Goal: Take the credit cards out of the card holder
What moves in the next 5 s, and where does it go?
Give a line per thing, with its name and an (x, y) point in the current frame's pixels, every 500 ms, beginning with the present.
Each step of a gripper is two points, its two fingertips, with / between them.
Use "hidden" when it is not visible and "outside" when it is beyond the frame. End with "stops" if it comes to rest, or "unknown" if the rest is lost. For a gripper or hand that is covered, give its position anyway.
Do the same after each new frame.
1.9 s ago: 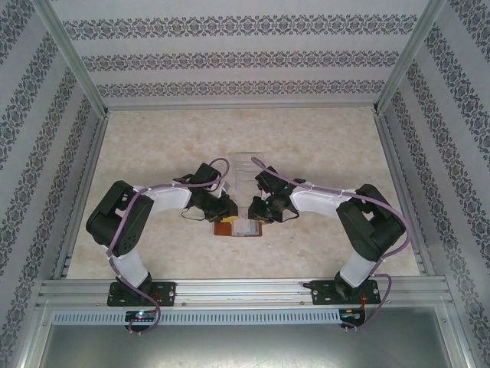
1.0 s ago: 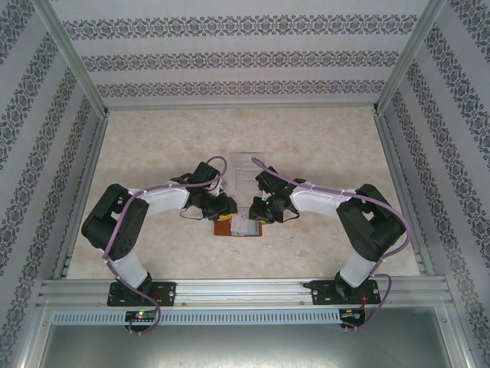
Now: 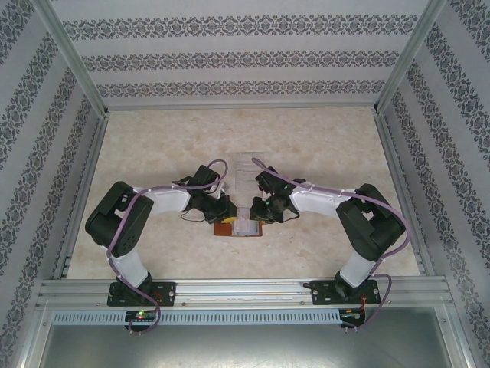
pale pink credit card: (242, 220) (237, 220) (229, 215) (229, 194) (244, 167) (254, 162) (250, 170) (248, 176) (248, 178) stops
robot's left gripper: (235, 218)/(237, 217) (231, 219)/(232, 218) (225, 211)/(226, 211) (228, 189)/(228, 189) (240, 164)/(240, 164) (249, 162)/(250, 162) (248, 172)/(248, 172) (247, 178)/(247, 178) (247, 179)/(247, 181) (247, 175)/(247, 180) (247, 180)/(247, 185)
robot's right gripper: (253, 219)/(257, 220) (253, 219)/(257, 220) (256, 218)/(260, 219) (269, 191)/(274, 193) (284, 181)/(289, 183) (290, 178)/(295, 180) (291, 180)/(296, 182) stops

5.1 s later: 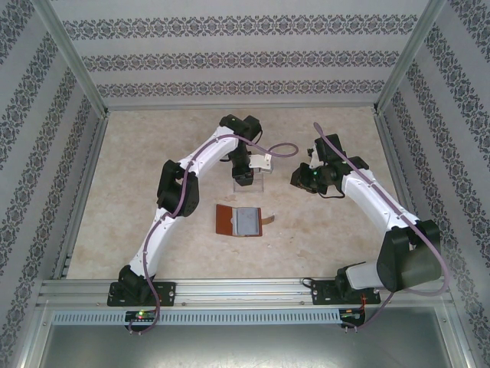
robot's left gripper: (247, 181)/(247, 185) (248, 182)/(248, 182) (248, 181)/(248, 184) (246, 178)/(246, 183) (249, 167)/(249, 173) (244, 168)/(247, 173) (233, 178)/(239, 181) (231, 187)/(236, 187) (236, 194)/(241, 193) (251, 211)/(255, 210) (250, 221)/(257, 219)
robot's right gripper: (293, 183)/(298, 185) (293, 183)/(298, 185) (293, 184)/(298, 186) (293, 184)/(298, 186) (291, 183)/(296, 185) (275, 190)/(280, 192) (259, 204)/(264, 206) (262, 212)/(266, 214) (267, 220)/(271, 221) stops

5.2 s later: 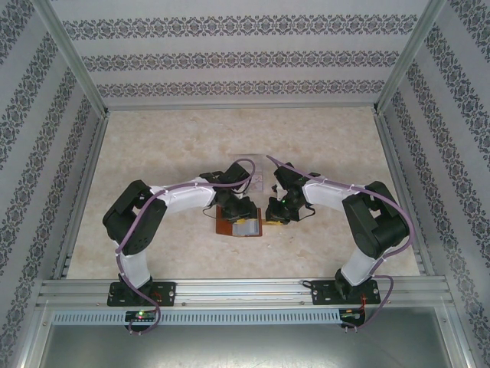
robot's left gripper: (246, 221)/(254, 219) (234, 220)/(246, 219) (226, 220)/(238, 219) (233, 216)/(236, 216) (242, 216)/(243, 216) (232, 216)/(233, 216) (224, 216)/(224, 216) (211, 220)/(215, 221) (206, 211)/(210, 211) (228, 211)/(231, 211) (235, 211)/(238, 210)

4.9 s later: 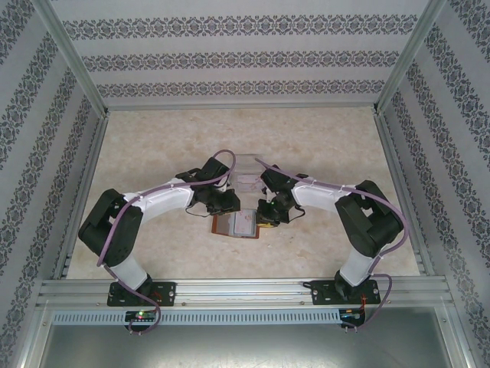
robot's left gripper: (235, 210)/(238, 210) (236, 213)/(240, 212) (239, 216)/(244, 213) (239, 216)/(245, 213) (237, 218)/(243, 215) (237, 217)/(244, 214) (240, 217)/(246, 214) (236, 218)/(243, 216) stops
robot's right gripper: (259, 224)/(262, 225) (261, 221)/(265, 222) (258, 217)/(262, 218) (250, 213)/(254, 214) (250, 216)/(254, 217) (249, 216)/(254, 218) (250, 216)/(255, 218) (249, 216)/(256, 218) (249, 216)/(256, 218) stops

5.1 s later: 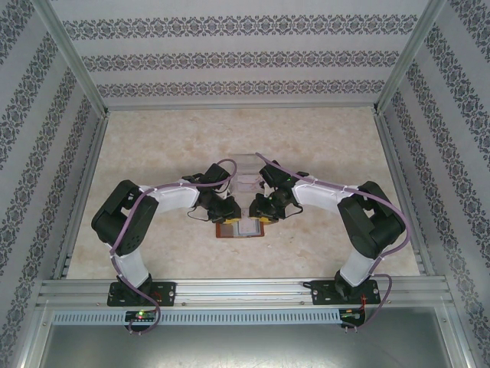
pale pink credit card: (247, 222) (247, 222) (247, 222) (243, 222) (241, 222) (241, 222) (241, 222) (241, 221) (237, 221) (231, 222) (231, 222)
robot's left gripper: (235, 220)/(239, 219) (235, 220)/(239, 219) (235, 220)/(239, 219) (231, 220)/(236, 219) (234, 216)/(239, 215) (233, 218)/(239, 217) (232, 218)/(238, 216) (235, 219)/(239, 218) (229, 217)/(231, 217) (222, 218)/(223, 217) (226, 218)/(230, 217)

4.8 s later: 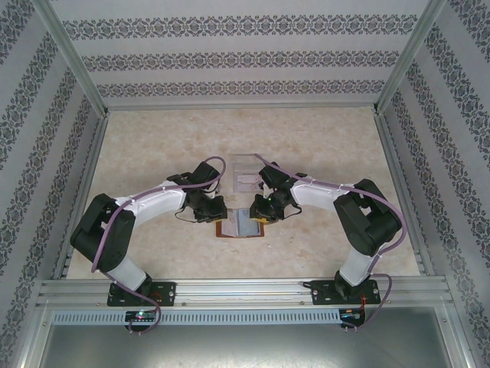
pale pink credit card: (229, 222) (232, 222) (233, 223) (233, 218) (233, 206) (233, 193) (238, 180) (245, 167) (246, 172) (247, 176) (248, 179)
robot's left gripper: (222, 219)/(225, 218) (229, 218)/(232, 217) (230, 223)/(232, 223) (230, 221)/(230, 221) (227, 213)/(228, 213) (232, 193)/(232, 193) (242, 174)/(242, 174) (245, 167)/(245, 167) (243, 173)/(243, 173) (243, 176)/(243, 176) (245, 180)/(245, 181)
robot's right gripper: (252, 218)/(257, 220) (252, 218)/(257, 220) (252, 218)/(257, 220) (253, 219)/(258, 220) (261, 212)/(266, 214) (273, 205)/(278, 207) (281, 202)/(286, 204) (283, 203)/(288, 204) (287, 207)/(293, 209) stops

